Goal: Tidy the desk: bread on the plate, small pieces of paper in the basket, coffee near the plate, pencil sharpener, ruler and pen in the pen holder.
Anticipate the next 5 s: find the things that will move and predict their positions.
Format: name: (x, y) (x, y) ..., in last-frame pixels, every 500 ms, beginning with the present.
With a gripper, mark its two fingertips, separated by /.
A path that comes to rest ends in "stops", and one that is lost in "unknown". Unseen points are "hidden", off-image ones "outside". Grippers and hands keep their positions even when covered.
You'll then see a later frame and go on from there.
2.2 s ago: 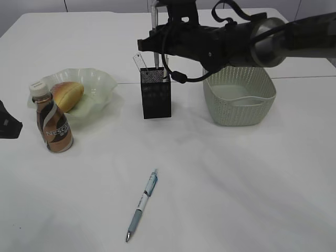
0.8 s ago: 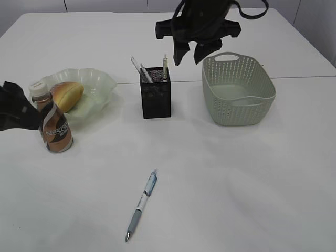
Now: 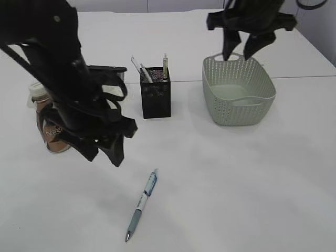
blue and white pen: (142, 205) (142, 205) (142, 205) (142, 205) (142, 205) (139, 206) (134, 213) (130, 189) (163, 89) (153, 35) (152, 45)
robot's left gripper: (97, 159)/(119, 163) (126, 194)/(148, 198) (131, 199)/(149, 203) (134, 196)/(152, 200) (139, 202)/(153, 206) (138, 204)/(142, 205) (134, 210)/(138, 212) (131, 188)/(135, 189) (161, 93)/(164, 93) (154, 31)/(157, 31) (151, 32)/(154, 32)
robot's right gripper: (228, 57)/(246, 57) (286, 54)/(305, 56) (282, 54)/(300, 56) (282, 54)/(300, 56) (282, 54)/(300, 56) (283, 54)/(300, 56) (283, 54)/(300, 56) (283, 54)/(300, 56) (284, 54)/(302, 56) (286, 54)/(303, 56) (288, 54)/(305, 55)

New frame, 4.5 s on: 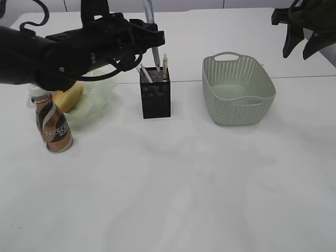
blue and white pen: (153, 35) (152, 44) (153, 59) (156, 83) stops
robot's left gripper: (154, 31)/(157, 31) (151, 31)/(154, 31) (152, 48)/(157, 48) (143, 52)/(164, 52) (111, 36)/(136, 37) (45, 46)/(77, 45) outside/(22, 54) outside outside stops
robot's right gripper: (286, 54)/(303, 56) (288, 54)/(305, 55) (289, 54)/(306, 55) (289, 54)/(307, 55) (286, 54)/(303, 55) (279, 13)/(296, 16) outside outside outside outside outside

